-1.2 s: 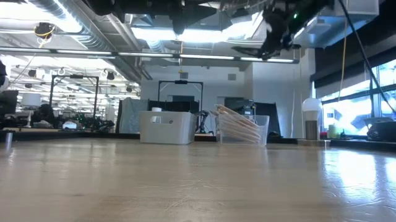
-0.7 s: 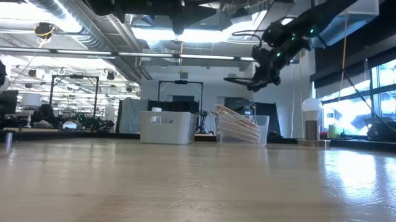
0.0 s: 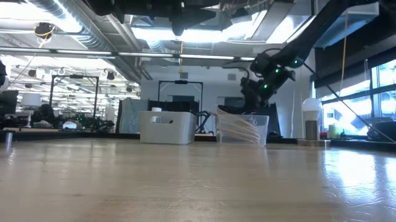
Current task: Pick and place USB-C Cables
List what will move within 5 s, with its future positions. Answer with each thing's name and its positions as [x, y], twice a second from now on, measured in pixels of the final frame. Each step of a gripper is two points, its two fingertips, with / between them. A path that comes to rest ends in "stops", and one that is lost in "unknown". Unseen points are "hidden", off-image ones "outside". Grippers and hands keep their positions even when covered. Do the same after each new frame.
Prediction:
robot's left gripper: [216, 13]/[218, 1] [216, 13]/[218, 1] [216, 14]/[218, 2] [216, 14]/[218, 2] [215, 12]/[217, 1] outside outside [137, 55]/[136, 53] [145, 81]/[145, 81] [125, 73]/[125, 73] [103, 80]/[103, 80]
robot's right gripper: [239, 117]/[239, 117] [237, 123]/[238, 123] [237, 123]/[240, 124] [237, 108]/[241, 109] [247, 106]/[251, 105] [277, 53]/[277, 54] outside/[308, 6] [299, 35]/[298, 35] [286, 63]/[286, 63] [311, 57]/[311, 57] [313, 57]/[313, 57]

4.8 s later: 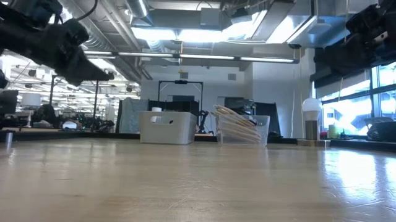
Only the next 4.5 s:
robot's left gripper: [111, 76]/[111, 76] [98, 61]/[98, 61] [97, 48]/[97, 48] [102, 57]/[102, 57] [109, 78]/[109, 78] stops
robot's right gripper: [314, 59]/[314, 59] [313, 56]/[313, 56] [316, 41]/[316, 41] [313, 53]/[313, 53] [311, 54]/[311, 55] stops

